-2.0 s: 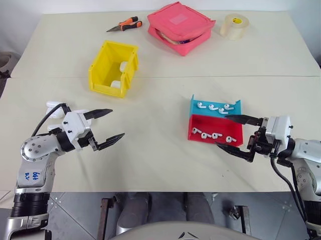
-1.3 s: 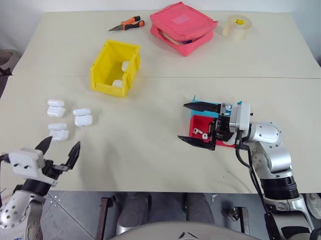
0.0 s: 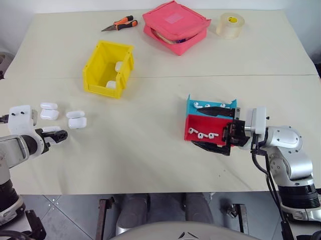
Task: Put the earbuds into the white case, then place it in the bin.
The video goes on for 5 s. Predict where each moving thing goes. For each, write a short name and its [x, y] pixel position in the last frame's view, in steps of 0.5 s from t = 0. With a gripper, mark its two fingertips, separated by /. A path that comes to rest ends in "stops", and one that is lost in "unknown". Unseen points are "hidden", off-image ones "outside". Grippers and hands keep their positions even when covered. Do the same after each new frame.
white earbud case: [52, 134] [60, 134] [69, 133] [76, 135] [74, 140] [74, 143] [76, 142] [78, 140] [80, 139] [85, 138] [84, 137]
left gripper: [56, 134]/[67, 134] [60, 133]/[75, 136] [65, 131]/[83, 137] [69, 133]/[88, 140] [67, 138]/[86, 148] [62, 145]/[82, 155] [64, 145]/[84, 154] [68, 142]/[88, 152] [72, 139]/[92, 150] [77, 137]/[95, 151] [70, 127]/[86, 143]

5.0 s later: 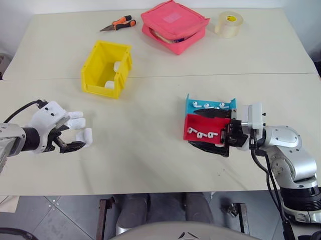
white earbud case: [76, 120] [76, 120] [76, 120] [77, 119] [78, 118] [79, 116] [79, 115] [79, 115] [79, 115] [80, 115] [86, 114]
white earbud case: [84, 137] [85, 137] [85, 137] [86, 137] [87, 138] [86, 141] [87, 143] stops
left gripper: [70, 127]/[86, 143] [70, 130]/[83, 130] [70, 127]/[82, 124] [74, 124]/[87, 123] [80, 123]/[92, 123] [78, 126]/[87, 127] [74, 128]/[85, 130] [70, 115]/[90, 124] [73, 111]/[92, 122] [73, 113]/[92, 124] [81, 112]/[96, 122]

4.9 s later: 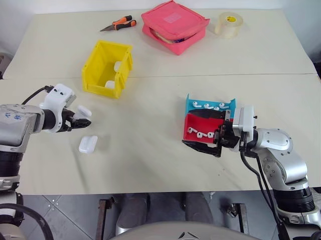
white earbud case: [82, 115] [104, 109] [165, 116] [187, 126] [193, 129] [194, 128] [195, 127] [195, 127] [195, 127] [190, 120] [188, 118]
white earbud case: [88, 145] [92, 143] [92, 143] [94, 142] stops
white earbud: hidden hidden [228, 139] [231, 140] [232, 140] [233, 141] [235, 141] [234, 140] [226, 131] [212, 104] [199, 102]
white earbud: [218, 109] [221, 110] [221, 110] [223, 112] [224, 112] [225, 112] [225, 112] [224, 110] [225, 109] hidden [224, 108]
white earbud: [224, 106] [226, 106] [226, 106] [229, 108] [230, 108] [231, 108] [231, 108] [229, 105] [231, 104] hidden [229, 104]
red tray: [211, 129] [213, 130] [213, 130] [216, 131] [217, 131] [218, 131] [219, 131] [218, 129] [219, 127] stops
blue tray: [211, 107] [214, 108] [214, 108] [216, 109] [217, 109] [218, 110] [218, 109] [217, 107] stops
left gripper: [76, 113]/[91, 122] [101, 106]/[115, 119] [160, 108]/[174, 130] [182, 116]/[195, 142] [190, 118]/[201, 144] [191, 118]/[203, 143] [192, 117]/[203, 142] [192, 117]/[203, 142] [192, 116]/[203, 142] [187, 112]/[197, 136] [185, 111]/[195, 133]
right gripper: [188, 111]/[182, 141] [194, 113]/[187, 142] [241, 126]/[227, 152] [237, 128]/[227, 152] [233, 130]/[224, 153] [234, 134]/[228, 149] [235, 137]/[230, 146] [234, 137]/[229, 144] [223, 127]/[222, 134] [211, 99]/[207, 106] [199, 96]/[193, 103]

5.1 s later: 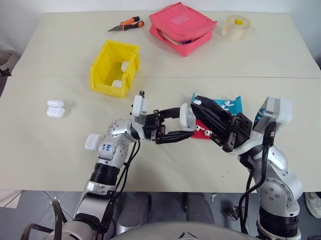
white earbud case: [188, 118] [187, 117] [186, 117] [185, 116] [175, 114] [177, 114] [178, 114] [180, 114] [180, 113] [181, 113] [183, 112]
white earbud: [197, 103] [193, 107] [190, 108] [188, 111] [177, 108] [178, 108] [180, 108] [181, 108] [182, 107] [183, 107] [185, 106]
white earbud: [224, 108] [224, 108] [224, 108] hidden [222, 107] [222, 107] [221, 107] [221, 107] [220, 106] [225, 100] [230, 93]
white earbud: [229, 104] [229, 104] [229, 104] hidden [227, 103] [227, 103] [227, 103] [227, 103] [225, 103] [228, 95] [230, 86]
left gripper: [185, 110]/[195, 133] [184, 110]/[194, 132] [183, 110]/[194, 132] [181, 109]/[192, 131] [171, 108]/[183, 129] [173, 108]/[185, 128] [174, 108]/[187, 127] [175, 107]/[188, 127] [176, 107]/[190, 126] [177, 106]/[191, 126] [179, 105]/[192, 125]
right gripper: [196, 97]/[191, 104] [193, 101]/[188, 108] [194, 100]/[187, 110] [221, 101]/[206, 123] [259, 120]/[244, 139] [245, 110]/[235, 129] [230, 101]/[227, 119] [222, 98]/[221, 111] [219, 101]/[219, 109] [224, 96]/[223, 104] [229, 90]/[227, 97]

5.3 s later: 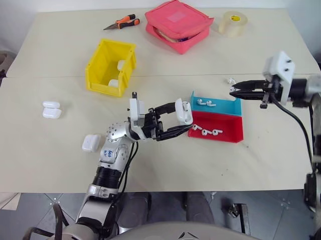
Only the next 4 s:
white earbud case: [184, 112] [187, 110] [189, 109] [189, 109] [187, 108] [183, 113] [178, 123] [177, 122] [136, 98]
white earbud: [234, 89] [209, 94] [195, 104] [194, 108] [192, 111] hidden hidden hidden hidden
left gripper: [180, 105]/[193, 125] [184, 104]/[195, 124] [185, 103]/[197, 123] [185, 103]/[197, 123] [184, 102]/[195, 122] [181, 105]/[190, 125] [178, 112]/[182, 133] [178, 112]/[182, 133] [132, 92]/[144, 105]
right gripper: [232, 86]/[229, 94] [209, 91]/[205, 98] [196, 101]/[191, 107] [195, 105]/[191, 111] [195, 112]/[188, 120] [189, 113]/[183, 121] [180, 109]/[179, 113] [190, 118]/[189, 121] [214, 109]/[202, 127]

